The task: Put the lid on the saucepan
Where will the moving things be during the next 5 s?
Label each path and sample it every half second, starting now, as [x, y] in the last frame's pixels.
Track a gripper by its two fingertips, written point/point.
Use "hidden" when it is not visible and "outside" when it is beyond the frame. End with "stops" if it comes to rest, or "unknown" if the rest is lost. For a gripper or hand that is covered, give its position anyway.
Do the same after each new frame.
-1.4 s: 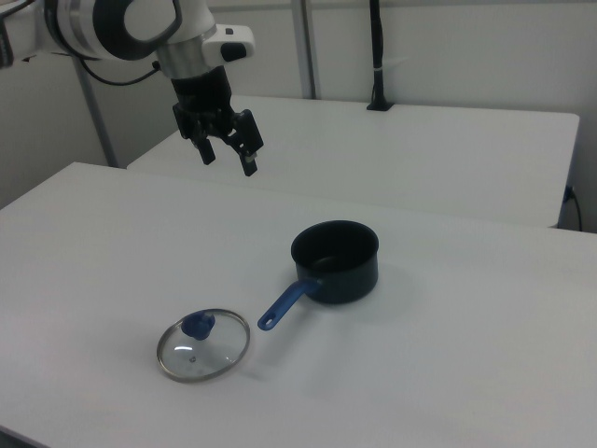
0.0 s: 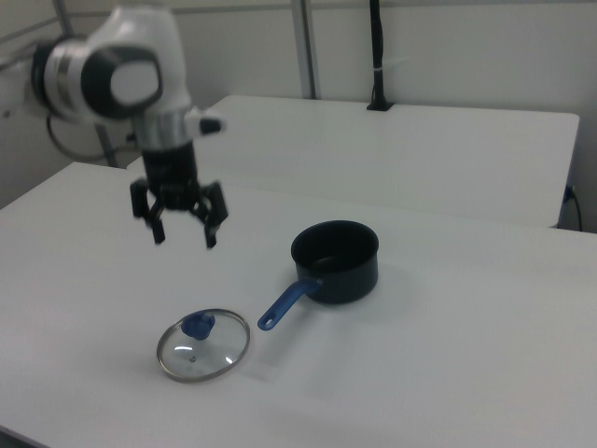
glass lid with blue knob: [203, 343] [204, 344] [204, 344] [203, 344] [202, 343] [201, 342] [192, 301] [200, 251] [269, 206] [300, 208] [317, 227]
gripper: [210, 243]/[162, 240] [199, 320]/[162, 312] [219, 335]/[187, 321] [216, 341]/[188, 325] [220, 328]/[192, 312] [216, 339]/[191, 325] [194, 332]/[177, 323] [192, 238]/[178, 233] [266, 195]/[253, 188] [347, 216]/[334, 208] [342, 236]/[330, 228]

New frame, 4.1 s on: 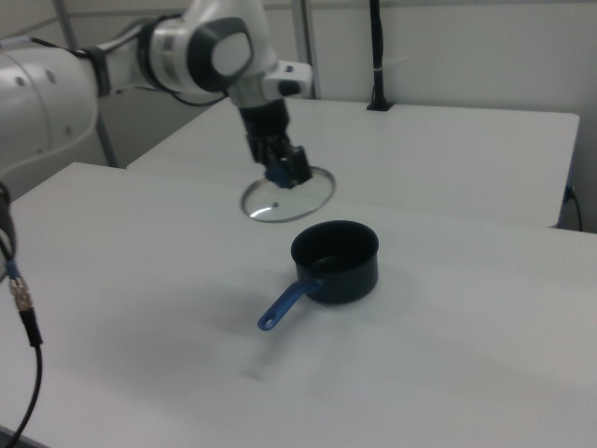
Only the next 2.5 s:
glass lid with blue knob: [288, 193] [305, 213] [322, 233] [331, 244] stops
gripper: [295, 194]/[282, 187] [348, 225]/[335, 217] [341, 242]/[329, 234] [342, 247]/[323, 234] [332, 208]/[308, 190] [245, 176]/[222, 158]

